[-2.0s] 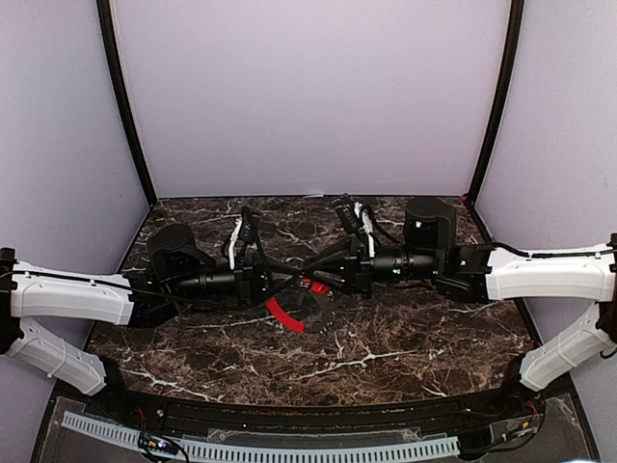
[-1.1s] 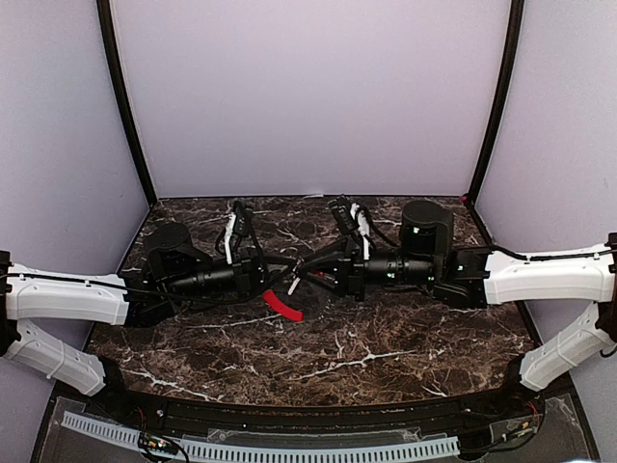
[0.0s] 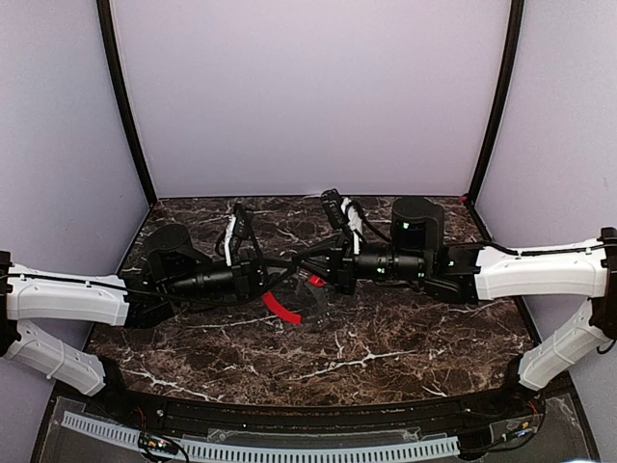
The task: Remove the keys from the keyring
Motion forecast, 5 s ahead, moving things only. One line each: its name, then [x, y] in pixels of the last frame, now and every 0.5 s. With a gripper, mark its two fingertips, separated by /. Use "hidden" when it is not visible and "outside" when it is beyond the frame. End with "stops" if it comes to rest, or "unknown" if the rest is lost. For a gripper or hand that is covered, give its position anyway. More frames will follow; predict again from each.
large metal keyring with red grip: [295, 296] [302, 300] [309, 303] [313, 307] [311, 306] [310, 305] [308, 305] [306, 308] [304, 309] [304, 307] [297, 306]
key with red tag: [312, 279] [319, 284] [325, 289] [330, 293] [324, 289] [317, 284] [311, 281] [312, 293] [310, 296] [304, 298] [294, 298]
left gripper: [295, 263]/[295, 267] [299, 268]/[299, 272] [303, 273]/[302, 277] [306, 277]/[305, 281] [306, 277]/[305, 281] [306, 278]/[305, 281] [306, 279]/[305, 282] [305, 282]/[304, 284] [304, 281]/[303, 284] [302, 277]/[301, 280] [298, 273]/[297, 277]
right gripper: [294, 258]/[296, 261] [299, 264]/[301, 268] [305, 270]/[305, 274] [308, 276]/[308, 280] [312, 274]/[313, 282] [316, 271]/[318, 284] [319, 268]/[322, 286] [324, 260]/[327, 281] [311, 279]/[311, 284] [308, 277]/[308, 282] [306, 276]/[306, 279]

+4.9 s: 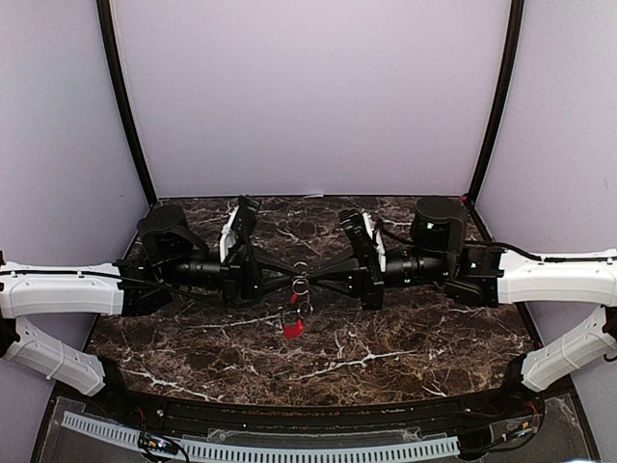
large metal keyring with red grip: [298, 307] [291, 300] [290, 297] [298, 299] [301, 300] [295, 301] [299, 305] [303, 300] [302, 311] [309, 319] [314, 318]
key with red tag: [294, 298] [295, 296] [298, 292] [305, 286] [307, 284] [304, 291] [301, 302] [311, 292] [316, 307] [316, 312] [315, 317]
left gripper: [299, 274]/[298, 278] [294, 268]/[293, 273] [293, 267]/[292, 271] [295, 271]/[294, 274] [296, 273]/[295, 276] [295, 272]/[294, 276] [289, 265]/[288, 284] [287, 263]/[290, 282] [296, 275]/[298, 287] [305, 292]/[304, 297] [306, 292]/[305, 296]
right gripper: [307, 276]/[307, 280] [303, 273]/[303, 277] [304, 268]/[304, 274] [309, 260]/[309, 270] [306, 261]/[306, 271] [296, 266]/[297, 270] [296, 272]/[296, 275] [299, 266]/[299, 269] [302, 282]/[303, 286] [304, 288]/[306, 292] [307, 288]/[309, 295]

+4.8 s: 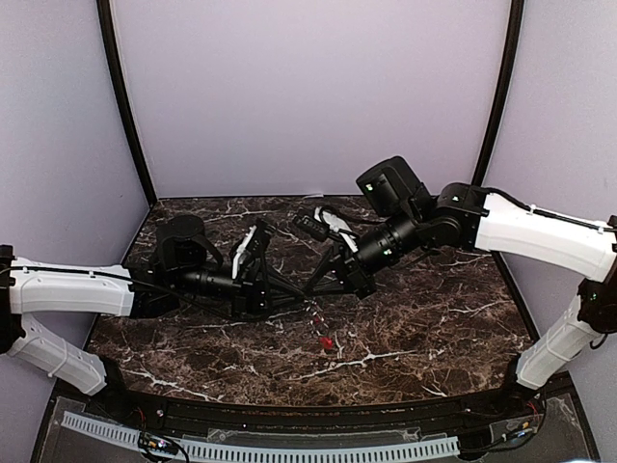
large metal keyring with red grip: [317, 319] [311, 317] [313, 312] [298, 296] [295, 289] [304, 287] [292, 287] [281, 277] [260, 269] [224, 277] [203, 289]
key with red tag: [316, 319] [314, 314] [315, 307] [306, 283] [300, 288] [295, 284] [290, 320] [287, 360] [286, 379] stops
left gripper: [306, 294]/[305, 298] [307, 290]/[306, 294] [304, 284]/[303, 287] [294, 266]/[293, 270] [289, 260]/[288, 263] [286, 259]/[285, 261] [280, 255]/[278, 259] [269, 247]/[267, 252] [246, 245]/[244, 251] [212, 257]/[211, 263] [206, 261]/[204, 271]
right gripper: [305, 290]/[307, 294] [310, 285]/[312, 295] [323, 277]/[323, 301] [325, 254]/[322, 276] [302, 259]/[300, 277] [297, 262]/[300, 270] [286, 267]/[287, 276] [288, 269]/[287, 278] [336, 250]/[324, 261] [380, 240]/[359, 252] [385, 249]/[364, 260]

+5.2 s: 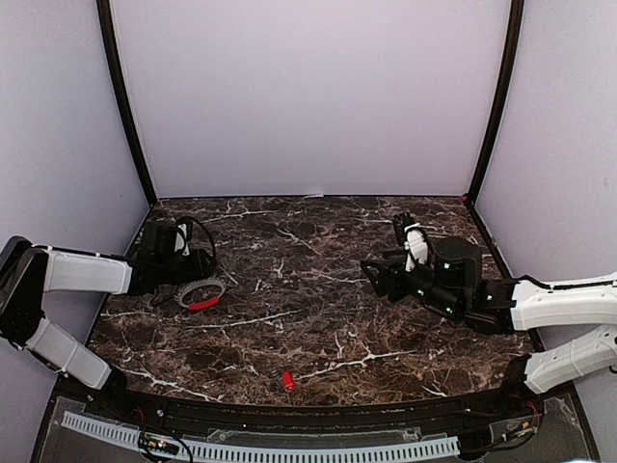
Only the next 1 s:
left gripper: [215, 257]/[213, 269] [218, 236]/[213, 252] [166, 249]/[166, 263]
right gripper: [383, 254]/[362, 264] [359, 247]/[374, 272] [437, 251]/[442, 271]

